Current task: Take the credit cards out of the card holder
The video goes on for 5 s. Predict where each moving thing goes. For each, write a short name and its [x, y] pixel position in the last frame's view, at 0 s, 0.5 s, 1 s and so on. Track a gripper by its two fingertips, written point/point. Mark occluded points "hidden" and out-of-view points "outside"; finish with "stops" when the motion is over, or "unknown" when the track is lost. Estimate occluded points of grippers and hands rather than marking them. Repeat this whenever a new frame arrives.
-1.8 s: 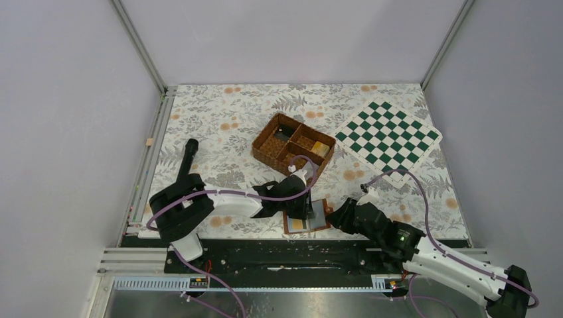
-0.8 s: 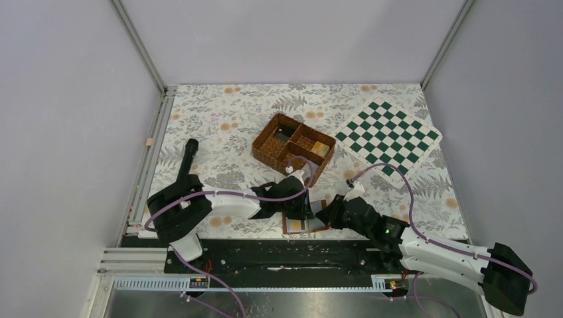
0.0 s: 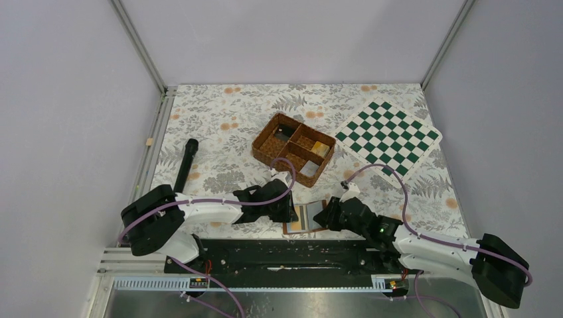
robot's left gripper: [295, 219]/[298, 219] [295, 218]/[298, 218] [295, 218]/[298, 218] [295, 218]/[298, 218] [282, 215]/[287, 215] stops
robot's right gripper: [313, 217]/[317, 217] [306, 219]/[311, 219] [300, 219]/[304, 219] [301, 220]/[302, 220] [302, 220]/[304, 220] [301, 221]/[304, 221] [299, 221]/[302, 222] [301, 222]/[301, 222] [302, 220]/[302, 220] [306, 220]/[306, 220] [306, 221]/[307, 221]

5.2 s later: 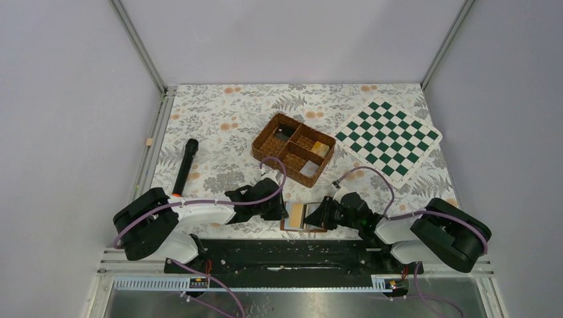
gold credit card with black stripe: [299, 216] [300, 215] [300, 214] [300, 214] [301, 214] [301, 214] [301, 214] [301, 214] [301, 215] [308, 215] [315, 215]
robot's right gripper: [304, 220]/[306, 220] [304, 219]/[304, 219] [308, 217]/[308, 217] [320, 214]/[320, 214] [316, 215]/[318, 215] [310, 207]/[312, 208] [305, 212]/[314, 215] [303, 211]/[310, 212] [307, 213]/[307, 213] [314, 212]/[314, 212] [322, 213]/[322, 213]

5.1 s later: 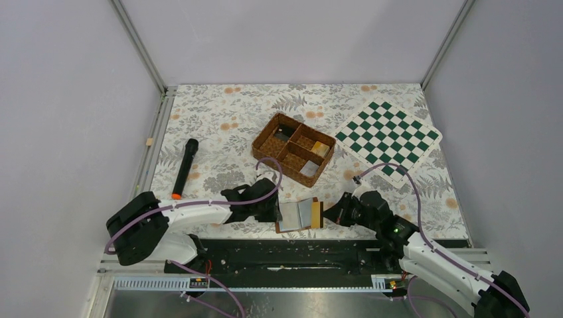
gold credit card with black stripe: [317, 215] [316, 210] [316, 207] [315, 202] [317, 188] [309, 175] [304, 179] [301, 180] [300, 179] [297, 172] [296, 154]
robot's left gripper: [278, 218]/[281, 218] [277, 212]/[283, 212] [285, 211]/[290, 211] [287, 213]/[292, 213] [290, 207]/[295, 207] [277, 180]/[286, 177] [286, 174]/[296, 169] [294, 181]/[298, 176] [297, 179]/[297, 179] [295, 172]/[295, 172] [290, 151]/[290, 151]
robot's right gripper: [323, 213]/[323, 213] [323, 208]/[323, 208] [321, 206]/[321, 206] [322, 201]/[322, 201] [324, 185]/[324, 185] [315, 174]/[315, 174] [309, 182]/[309, 182] [306, 187]/[306, 187] [304, 188]/[305, 186] [305, 198]/[311, 179] [311, 175]/[327, 168]

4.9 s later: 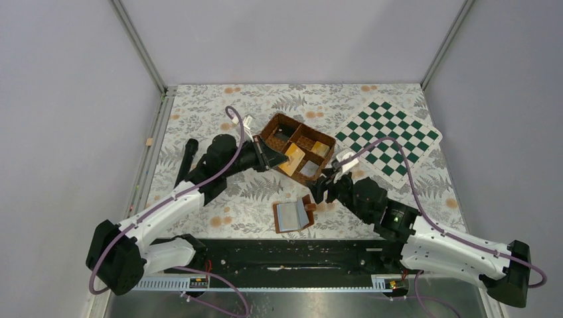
gold credit card with black stripe: [292, 159] [312, 134] [318, 140] [322, 139] [323, 142] [322, 144] [321, 148] stops
robot's left gripper: [288, 157]/[288, 157] [310, 131]/[310, 131] [316, 137]/[316, 137] [319, 136]/[319, 136] [320, 141]/[320, 141] [319, 143]/[319, 143] [322, 142]/[323, 141] [318, 142]/[320, 142] [314, 141]/[317, 141] stops
robot's right gripper: [306, 180]/[322, 169] [324, 173]/[340, 170] [336, 174]/[352, 170] [337, 172]/[355, 168] [338, 172]/[355, 168] [337, 172]/[355, 168] [338, 172]/[356, 168] stops

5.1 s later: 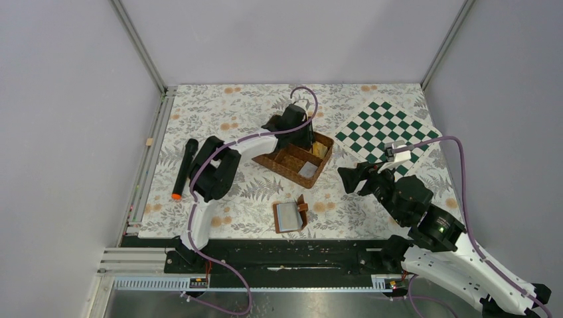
robot's right gripper: [339, 168]/[358, 163] [341, 164]/[360, 160] [341, 160]/[361, 156] [339, 161]/[359, 156] [338, 161]/[358, 156] [336, 161]/[356, 157] [334, 162]/[354, 158] [332, 162]/[352, 157] [327, 160]/[347, 157] stops

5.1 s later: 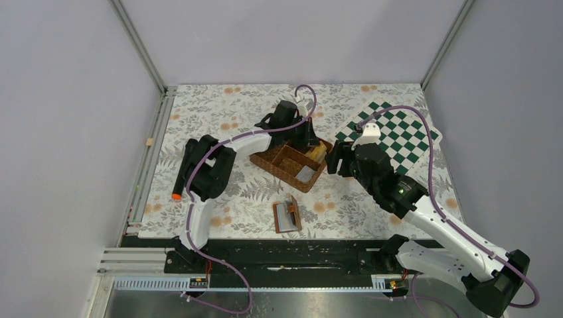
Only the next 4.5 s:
brown card holder: [287, 216] [287, 216] [287, 216] [287, 216] [287, 216] [287, 216] [287, 216] hidden [300, 217] [299, 216]
robot's left gripper: [321, 143]/[321, 143] [319, 146]/[319, 146] [315, 147]/[318, 148] [313, 147]/[320, 148] [313, 129]/[325, 131] [265, 167]/[279, 167] [252, 201]/[265, 198] [250, 206]/[262, 203] [257, 207]/[268, 205] [271, 215]/[283, 215]
robot's right gripper: [327, 156]/[346, 155] [327, 154]/[345, 154] [326, 154]/[344, 153] [325, 154]/[344, 153] [321, 157]/[339, 156] [295, 191]/[314, 184] [278, 210]/[300, 199] [281, 215]/[300, 204] [303, 211]/[307, 210] [310, 212]/[312, 211]

